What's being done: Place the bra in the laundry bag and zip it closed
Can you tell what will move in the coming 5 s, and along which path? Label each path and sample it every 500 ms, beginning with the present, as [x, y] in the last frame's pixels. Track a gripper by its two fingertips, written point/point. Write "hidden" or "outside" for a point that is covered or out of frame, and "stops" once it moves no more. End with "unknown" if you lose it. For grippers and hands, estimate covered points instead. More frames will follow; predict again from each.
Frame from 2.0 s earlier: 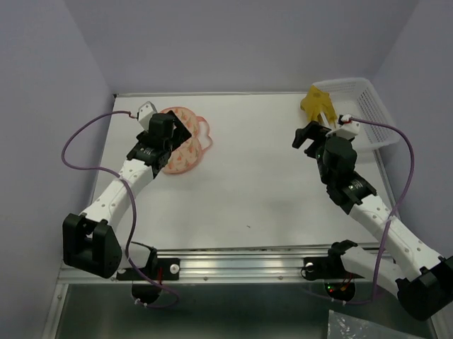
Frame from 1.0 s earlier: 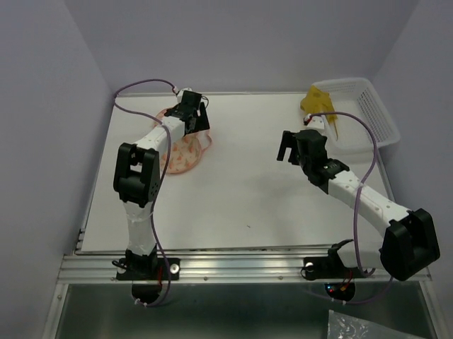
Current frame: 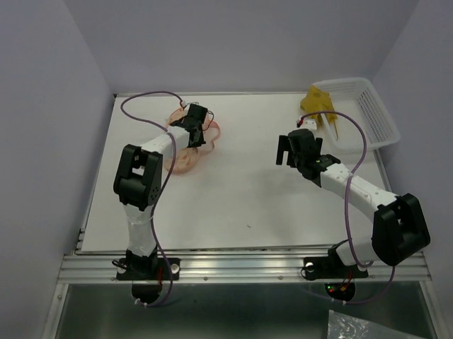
pink mesh laundry bag: [189, 140] [236, 150] [237, 154] [238, 155] [239, 154] [239, 154] [239, 154] [239, 153] [237, 151] [229, 147] [222, 149]
robot's left gripper: [196, 144]/[196, 144] [236, 151]/[236, 151] [237, 154]/[253, 154] [241, 165]/[258, 171] [233, 173]/[246, 178] [236, 174]/[247, 178] [241, 177]/[241, 177] [247, 167]/[247, 167] [231, 156]/[231, 156] [195, 152]/[195, 152] [163, 159]/[181, 148]
robot's right gripper: [283, 155]/[307, 156] [282, 154]/[306, 156] [276, 155]/[299, 159] [272, 159]/[294, 164] [272, 163]/[294, 167] [272, 164]/[294, 167] [270, 165]/[293, 168] [265, 167]/[279, 170] [272, 169]/[272, 169] [271, 168]/[271, 168] [267, 167]/[271, 167]

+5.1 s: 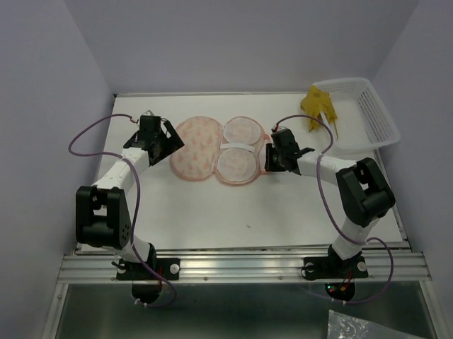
pink mesh laundry bag: [220, 150] [220, 150] [217, 150] [199, 152] [180, 160] stops
yellow bra: [318, 107] [318, 107] [318, 107] [318, 107] [318, 107] [318, 107] [317, 104] [315, 100] [313, 96] [321, 91] [307, 84]
robot's left gripper: [163, 157]/[182, 145] [196, 147]/[216, 141] [195, 151]/[215, 147] [171, 151]/[189, 143] [155, 166]/[172, 155] [151, 131]/[170, 119] [173, 125]/[195, 119] [177, 130]/[199, 124] stops
robot's right gripper: [266, 167]/[273, 166] [263, 156]/[285, 157] [271, 161]/[294, 163] [277, 160]/[301, 162] [280, 159]/[304, 161] [303, 115]/[326, 123] [333, 100]/[351, 113] [327, 98]/[336, 116] [326, 106]/[327, 109] [337, 98]/[337, 99] [303, 78]/[304, 78]

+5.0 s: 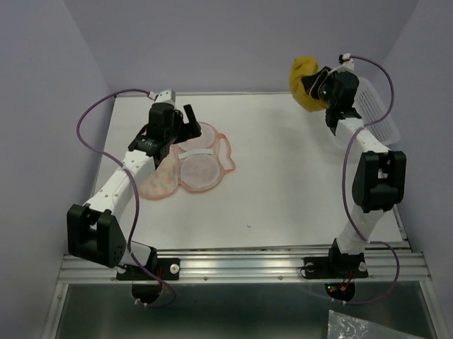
yellow bra: [307, 84] [261, 150] [255, 162] [255, 162] [254, 163] [255, 166] [260, 177] [260, 177] [260, 177] [260, 177] [258, 172]
robot's left gripper: [178, 133]/[200, 127] [177, 143]/[198, 136] [179, 144]/[199, 137] [210, 129]/[230, 126] [246, 139]/[265, 139] [239, 151]/[258, 151] [239, 157]/[259, 157] [256, 161]/[276, 173] [268, 188]/[283, 205] [270, 198]/[280, 211] [273, 202]/[273, 202]
robot's right gripper: [303, 78]/[304, 78] [254, 135]/[257, 135] [269, 144]/[290, 142] [276, 161]/[298, 159] [259, 184]/[277, 184] [267, 176]/[285, 180] [279, 169]/[298, 174] [307, 153]/[329, 162] [311, 152]/[332, 162] stops

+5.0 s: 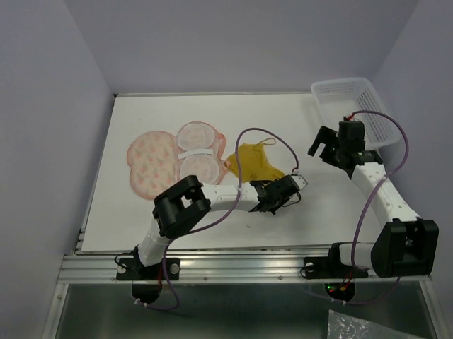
yellow bra: [258, 172] [273, 179] [264, 165] [245, 174] [230, 158] [222, 160] [215, 160] [207, 155] [205, 150] stops
robot's left gripper: [272, 202]/[272, 202] [275, 170]/[275, 170] [258, 151]/[258, 151] [243, 142]/[243, 142] [221, 134]/[221, 134] [217, 141]/[217, 141] [210, 140]/[210, 140] [201, 130]/[201, 130] [196, 118]/[196, 118] [196, 117]/[196, 117] [187, 122]/[201, 119]
robot's right gripper: [312, 150]/[333, 160] [314, 148]/[336, 157] [313, 148]/[335, 158] [312, 148]/[334, 158] [310, 149]/[332, 159] [309, 152]/[330, 161] [307, 153]/[329, 162] [306, 156]/[327, 165] [307, 158]/[329, 167] [308, 160]/[330, 167] [303, 162]/[325, 169]

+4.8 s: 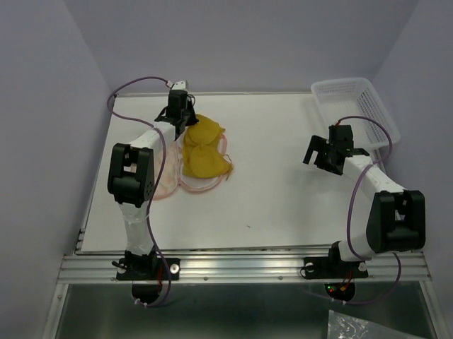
yellow bra: [204, 147] [202, 149] [200, 149] [200, 149] [200, 149] [201, 150] [203, 153] [205, 157] stops
robot's left gripper: [193, 117]/[196, 116] [177, 124]/[197, 117] [148, 174]/[165, 158] [147, 183]/[161, 167] [149, 187]/[163, 171] [149, 184]/[163, 168] stops
robot's right gripper: [307, 161]/[328, 169] [274, 165]/[296, 161] [212, 178]/[223, 159] [203, 178]/[208, 163] [201, 180]/[205, 169] [201, 176]/[202, 175] [199, 177]/[200, 175] [200, 185]/[200, 184] [197, 185]/[198, 183] [196, 192]/[200, 181] [206, 187]/[220, 167]

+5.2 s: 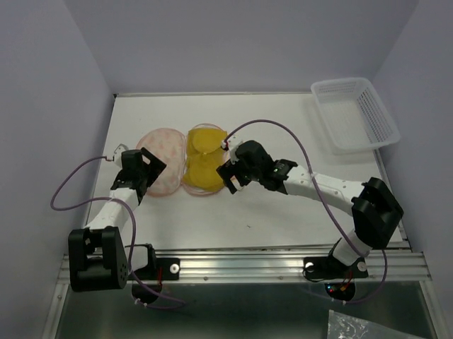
robot's left gripper: [148, 180]/[162, 164] [139, 177]/[151, 159] [137, 180]/[149, 161] [138, 181]/[151, 162] [141, 181]/[154, 163] [141, 181]/[154, 163] [142, 180]/[155, 162] [145, 182]/[158, 164] [148, 187]/[161, 169] stops
robot's right gripper: [225, 181]/[243, 166] [240, 186]/[252, 179] [236, 182]/[236, 182] [208, 158]/[208, 158] [189, 165]/[190, 164] [191, 172]/[205, 160] [198, 159]/[216, 146] [236, 130]/[254, 129] [230, 130]/[240, 134] [227, 133]/[231, 135] [227, 138]/[227, 138]

